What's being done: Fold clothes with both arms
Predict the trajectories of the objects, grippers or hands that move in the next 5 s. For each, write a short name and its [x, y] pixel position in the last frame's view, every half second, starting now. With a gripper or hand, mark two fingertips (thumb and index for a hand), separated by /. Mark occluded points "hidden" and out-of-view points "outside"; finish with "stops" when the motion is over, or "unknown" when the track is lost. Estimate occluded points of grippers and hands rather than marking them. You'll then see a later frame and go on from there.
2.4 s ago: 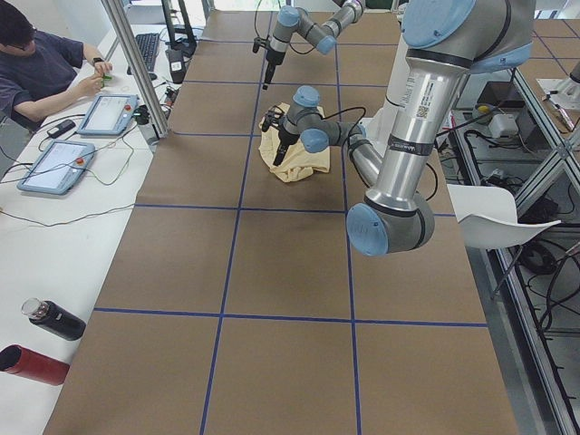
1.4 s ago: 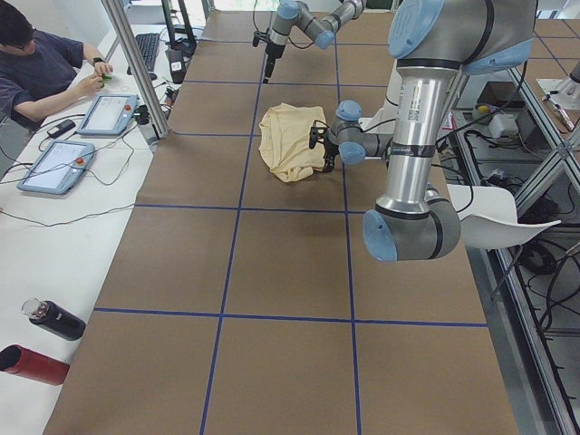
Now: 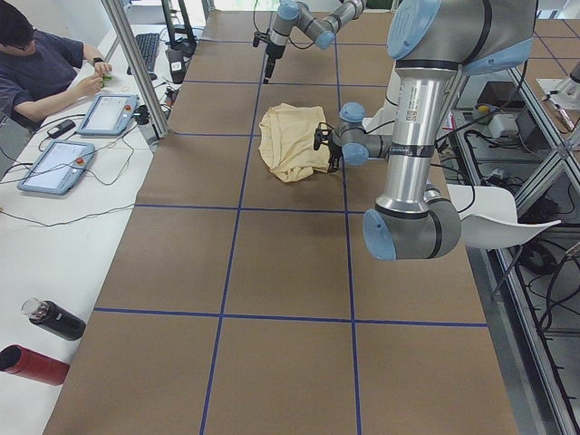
yellow shirt: [293, 142] [293, 142] [291, 143] [278, 148] [265, 154] [257, 160] stops
robot's left gripper: [329, 172]/[330, 163] [329, 170]/[330, 165] [321, 167]/[321, 167] [290, 181]/[290, 181] [233, 185]/[233, 185] [203, 163]/[203, 163] [199, 175]/[202, 170] [200, 183]/[212, 169] stops
robot's right gripper: [265, 84]/[267, 74] [265, 84]/[267, 75] [265, 85]/[267, 75] [266, 85]/[267, 76] [267, 87]/[269, 77] [268, 88]/[270, 78] [270, 94]/[272, 84] [266, 115]/[271, 106] [275, 133]/[280, 125] [279, 137]/[282, 131] [282, 136]/[283, 134]

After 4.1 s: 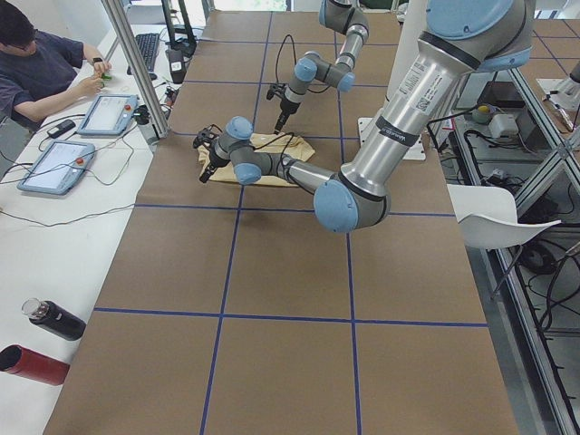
yellow shirt: [256, 160] [256, 159] [257, 158] [260, 156] [269, 149] [277, 142] [281, 139] stops
robot's right gripper: [276, 134]/[280, 127] [279, 137]/[282, 131] [282, 136]/[283, 135] [287, 126]/[287, 126] [295, 111]/[295, 111] [301, 113]/[301, 113] [302, 115]/[302, 112] [289, 115]/[291, 104] [283, 129]/[285, 115] [286, 130]/[286, 115] [283, 123]/[283, 107]

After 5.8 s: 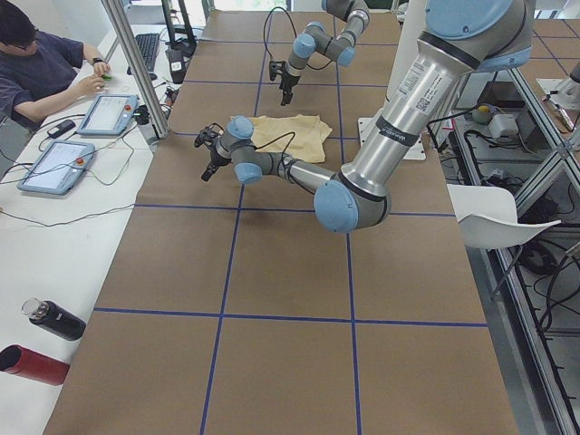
hand on the right: [101, 74]/[105, 74] [101, 74]/[105, 74] [101, 74]/[105, 74] [101, 74]/[105, 74] [101, 74]/[106, 74] [101, 74]/[106, 74] [102, 75]/[108, 75] [104, 77]/[110, 78] [106, 80]/[112, 81] stops
robot's left gripper: [205, 179]/[216, 164] [205, 179]/[216, 164] [205, 180]/[217, 165] [206, 180]/[217, 165] [206, 178]/[218, 163] [220, 164]/[231, 146] [271, 141]/[278, 121] [310, 149]/[312, 130] [317, 163]/[319, 145] [319, 164]/[321, 153] [319, 163]/[320, 155]
robot's right gripper: [283, 105]/[281, 90] [264, 113]/[265, 98] [249, 122]/[251, 107] [250, 123]/[251, 108] [248, 109]/[248, 93] [251, 94]/[251, 80] [268, 80]/[269, 69] [283, 86]/[285, 77] [288, 89]/[289, 80] stops

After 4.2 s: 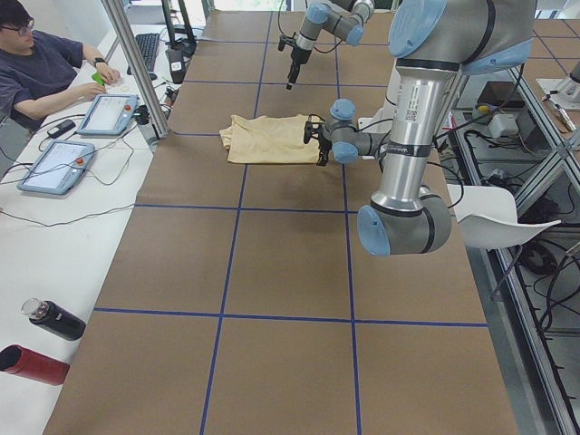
robot's left gripper: [318, 165]/[320, 148] [319, 164]/[320, 154] [319, 162]/[320, 155] [319, 159]/[320, 157] [320, 156]/[320, 156] stops
robot's right gripper: [288, 90]/[289, 80] [289, 90]/[290, 80] [289, 90]/[290, 81] [292, 93]/[293, 83] [305, 104]/[307, 94] [311, 114]/[313, 105] [305, 118]/[306, 111] [302, 120]/[304, 114] stops

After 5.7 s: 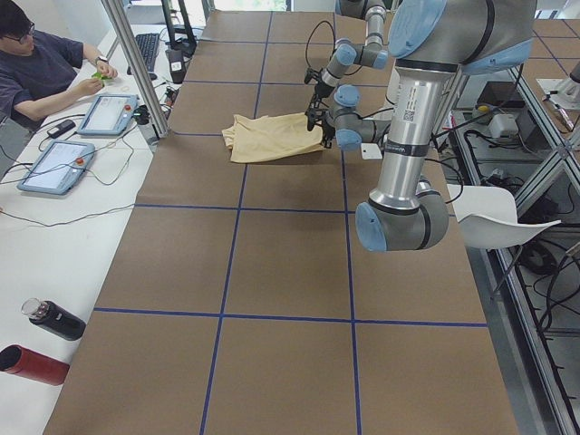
yellow shirt: [276, 137] [293, 131] [291, 131] [288, 131] [285, 131] [280, 131] [278, 132] stops
robot's left gripper: [322, 145]/[322, 145] [337, 130]/[337, 130] [340, 128]/[340, 128] [317, 128]/[317, 127] [289, 125]/[289, 124] [267, 128]/[267, 128] [251, 139]/[251, 138] [248, 142]/[251, 133] [248, 146]/[256, 131] stops
robot's right gripper: [306, 116]/[306, 116] [329, 105]/[329, 105] [326, 103]/[326, 103] [304, 104]/[304, 104] [292, 99]/[292, 99] [281, 102]/[281, 101] [275, 103]/[275, 103] [272, 105]/[274, 99] [276, 109]/[278, 97] [285, 121]/[282, 106] [283, 129]/[280, 114]

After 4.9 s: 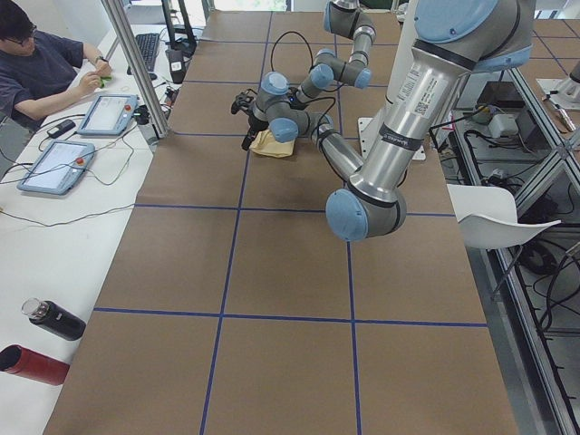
robot's left gripper: [245, 149]/[255, 134] [245, 149]/[255, 134] [245, 149]/[255, 134] [245, 149]/[255, 134] [245, 148]/[255, 133] [257, 142]/[267, 127] [260, 143]/[272, 129] [241, 175]/[258, 161] [227, 240]/[243, 220] [257, 276]/[269, 248] [262, 290]/[273, 260]
robot's right gripper: [283, 128]/[280, 114] [275, 118]/[274, 116] [256, 107]/[256, 106] [245, 118]/[243, 109] [246, 114]/[242, 99] [256, 83]/[255, 70] [263, 46]/[260, 33] [279, 14]/[275, 4] [297, 11]/[296, 2] stops

